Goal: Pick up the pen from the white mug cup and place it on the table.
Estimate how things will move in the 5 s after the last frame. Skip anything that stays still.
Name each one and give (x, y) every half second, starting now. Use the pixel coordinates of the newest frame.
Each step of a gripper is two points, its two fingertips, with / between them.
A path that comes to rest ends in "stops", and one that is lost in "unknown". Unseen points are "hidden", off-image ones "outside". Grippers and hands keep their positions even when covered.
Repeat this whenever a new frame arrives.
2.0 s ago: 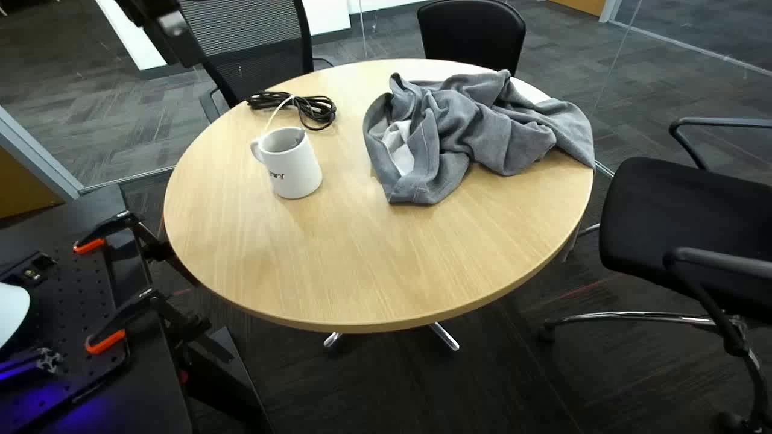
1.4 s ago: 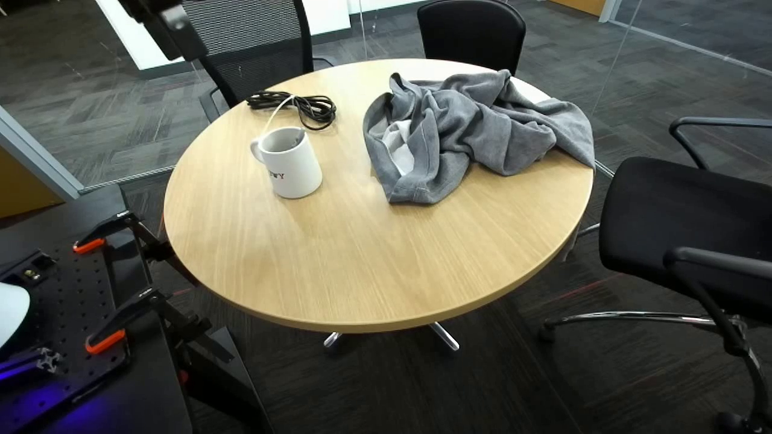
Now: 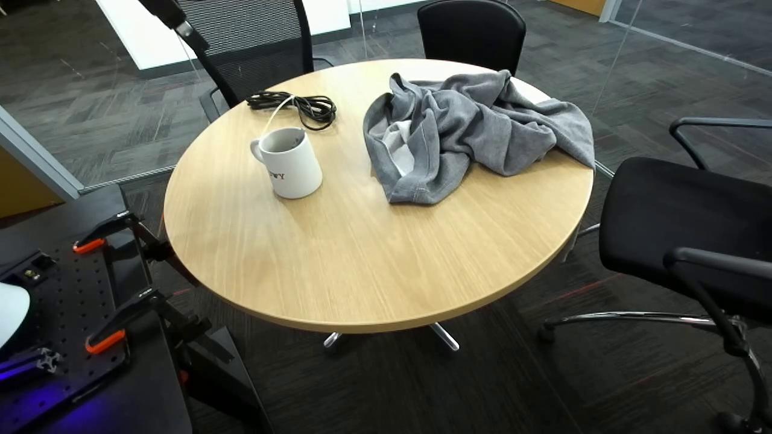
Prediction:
gripper: (205, 48)/(195, 39) (225, 89)/(218, 72) (247, 116)/(238, 95) (253, 118)/(243, 98) (259, 116)/(250, 97) (271, 121)/(265, 108) (282, 133)/(278, 123) (285, 140)/(282, 131) (289, 148)/(287, 139) (290, 152)/(288, 143) (298, 153)/(296, 145)

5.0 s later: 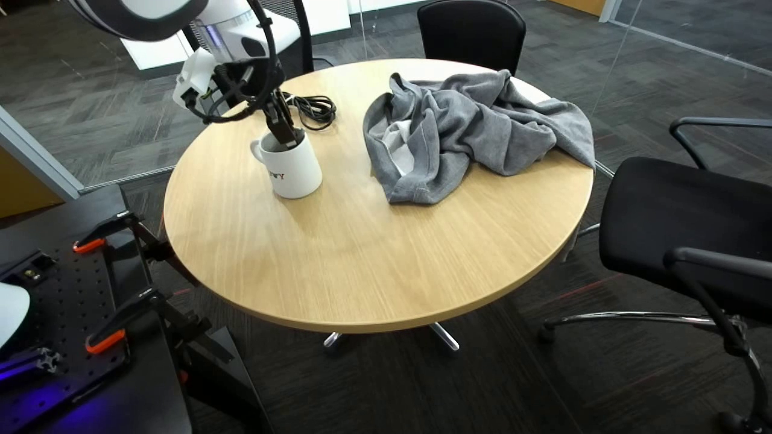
green-capped marker pen: (291, 160) (291, 160) (291, 157) (286, 132) (270, 100) (235, 73) (207, 79) (201, 107) (214, 133) (216, 159) (224, 172)
gripper: (298, 153)/(296, 145) (299, 150)/(298, 147) (299, 141)/(298, 138) (299, 119)/(297, 116) (282, 88)/(280, 86) (246, 57)/(244, 56) (214, 62)/(210, 62) (210, 93)/(205, 93) (222, 118)/(217, 118) (223, 146)/(218, 146) (229, 151)/(213, 150)

